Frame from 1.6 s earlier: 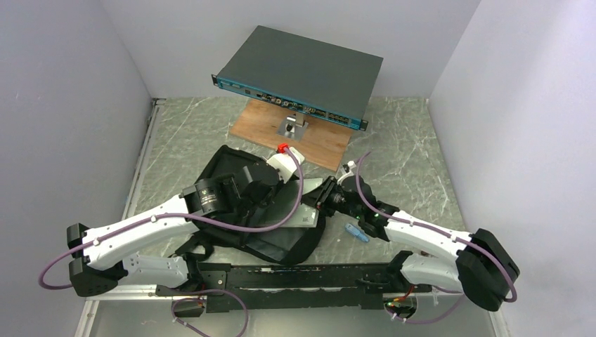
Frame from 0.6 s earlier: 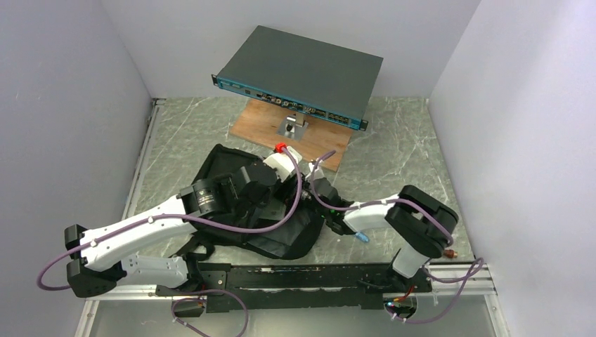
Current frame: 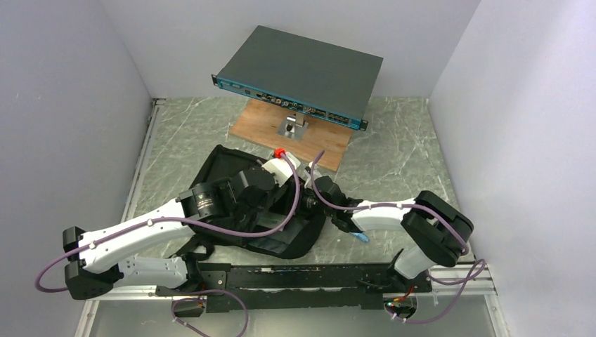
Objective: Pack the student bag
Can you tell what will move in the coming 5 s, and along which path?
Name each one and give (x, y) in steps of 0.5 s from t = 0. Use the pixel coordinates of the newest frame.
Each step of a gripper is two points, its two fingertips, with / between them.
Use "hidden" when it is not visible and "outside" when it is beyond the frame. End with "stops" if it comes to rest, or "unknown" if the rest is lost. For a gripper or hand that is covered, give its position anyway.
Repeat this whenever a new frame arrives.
left gripper: (289, 186)/(292, 190) (286, 187)/(289, 190) (284, 187)/(287, 191) (285, 188)/(288, 192) (292, 195)/(295, 199) (285, 208)/(287, 212) (279, 215)/(282, 218) stops
right gripper: (279, 195)/(282, 200) (276, 194)/(279, 198) (272, 192)/(275, 196) (269, 189)/(271, 195) (312, 182)/(316, 198) (300, 173)/(308, 184) (283, 170)/(290, 180) (268, 173)/(275, 181) (267, 171)/(273, 179) (269, 175)/(274, 180) (284, 176)/(287, 180)

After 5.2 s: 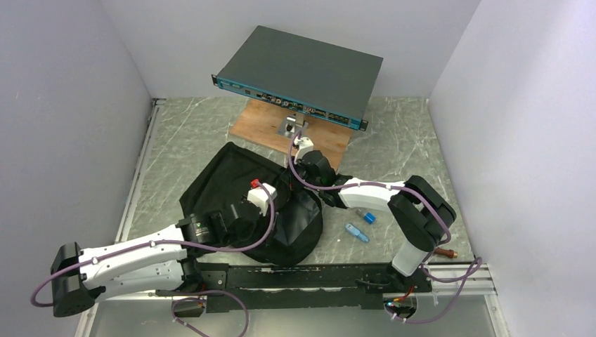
left gripper: (274, 215)/(277, 219) (280, 212)/(283, 216) (280, 214)/(283, 217) (279, 214)/(282, 218) (279, 215)/(282, 218) (279, 215)/(282, 219) (278, 216)/(281, 220) (281, 206)/(277, 213) (287, 174)/(272, 185) (281, 173)/(273, 179) (272, 173)/(268, 176)
right gripper: (284, 176)/(287, 180) (283, 174)/(286, 178) (283, 173)/(286, 177) (280, 173)/(283, 176) (282, 173)/(285, 177) (290, 175)/(292, 179) (295, 177)/(298, 180) (298, 176)/(301, 180) (300, 174)/(303, 178) (300, 176)/(303, 180) (305, 186)/(307, 190)

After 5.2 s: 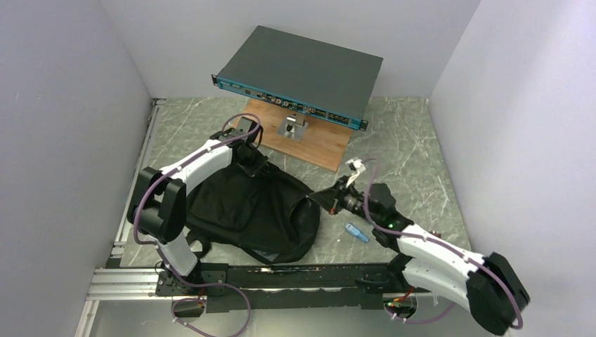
left gripper: (266, 171)/(263, 175) (276, 175)/(264, 180) (301, 196)/(290, 204) (309, 190)/(306, 196) (309, 191)/(306, 195) (308, 191)/(306, 195) (307, 193)/(305, 196) (306, 195)/(305, 199) (304, 199)/(302, 203) (303, 215)/(301, 219) (301, 232)/(299, 236)
right gripper: (310, 195)/(312, 198) (310, 194)/(312, 196) (307, 188)/(309, 191) (309, 185)/(311, 189) (308, 174)/(314, 180) (306, 162)/(316, 172) (300, 172)/(306, 183) (297, 176)/(303, 188) (298, 183)/(301, 189) (298, 180)/(302, 188) (293, 167)/(299, 184)

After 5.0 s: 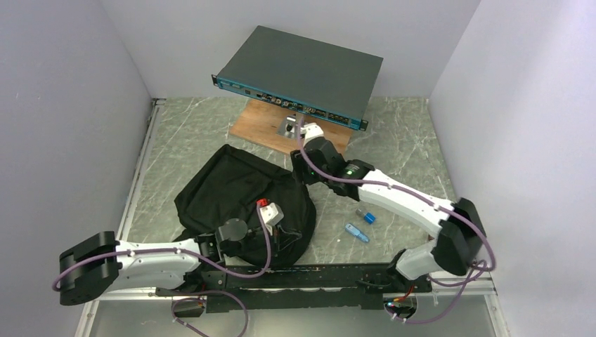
black backpack: (246, 206) (246, 206) (247, 205) (255, 200) (259, 199) (269, 196) (274, 194) (276, 193) stops
left gripper: (301, 234)/(299, 237) (307, 232)/(305, 236) (307, 228)/(305, 232) (299, 233)/(296, 236) (303, 234)/(299, 237) (293, 229)/(290, 232) (281, 237)/(277, 242) (274, 242)/(267, 250) (276, 226)/(266, 234) (278, 210)/(266, 218) (276, 199)/(262, 209)
right gripper: (292, 166)/(299, 183) (312, 192)/(310, 212) (316, 205)/(317, 209) (322, 190)/(323, 200) (322, 190)/(322, 207) (333, 195)/(335, 201) (337, 194)/(339, 198) (333, 196)/(337, 201) (319, 210)/(324, 218) (305, 225)/(312, 236) (294, 240)/(303, 253)

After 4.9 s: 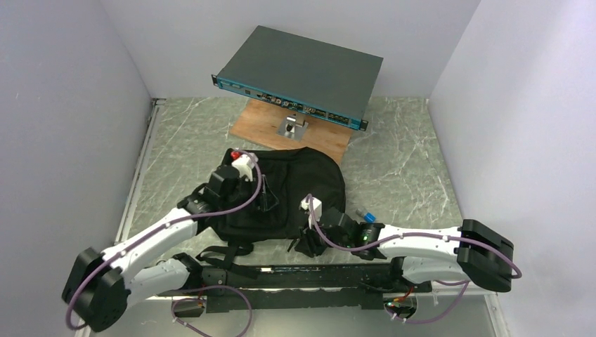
left gripper: (277, 201)/(264, 210) (259, 197)/(249, 209) (241, 196)/(234, 209) (247, 196)/(237, 211) (260, 188)/(252, 199) (273, 179)/(267, 186) (284, 171)/(279, 175) (281, 172)/(276, 177) (279, 183)/(267, 192) (281, 200)/(268, 209) (277, 230)/(264, 238)
right gripper: (295, 242)/(304, 254) (273, 211)/(282, 223) (250, 177)/(258, 190) (277, 172)/(283, 184) (285, 174)/(290, 184) (292, 176)/(295, 183) (298, 178)/(300, 182) (298, 178)/(300, 182) (297, 178)/(299, 182) (292, 175)/(295, 180) (294, 171)/(297, 175)

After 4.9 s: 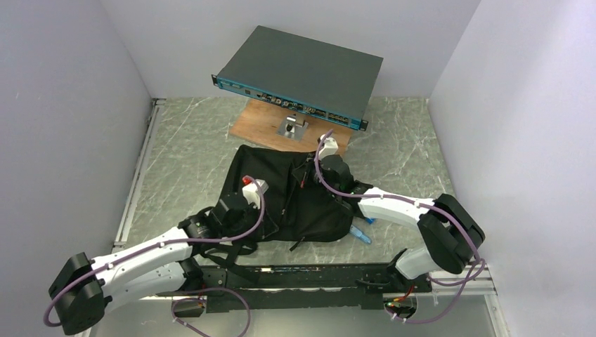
small blue and grey sharpener: (367, 217) (367, 217) (367, 217) (367, 217) (368, 217) (368, 219) (369, 221) (369, 214) (366, 205) (363, 207) (360, 206)
left gripper: (277, 229)/(264, 237) (277, 230)/(264, 238) (282, 222)/(268, 232) (283, 214)/(268, 226) (281, 213)/(266, 225) (281, 211)/(266, 223) (283, 210)/(268, 221) (284, 185)/(267, 188) (280, 180)/(265, 181) (292, 192)/(277, 189) (288, 191)/(274, 188)
right gripper: (294, 170)/(297, 175) (305, 173)/(310, 183) (338, 188)/(348, 203) (359, 207)/(373, 219) (353, 210)/(370, 220) (354, 211)/(371, 220) (360, 210)/(374, 219) (364, 207)/(372, 213) (362, 198)/(369, 204) (358, 200)/(366, 206) (356, 198)/(364, 204)

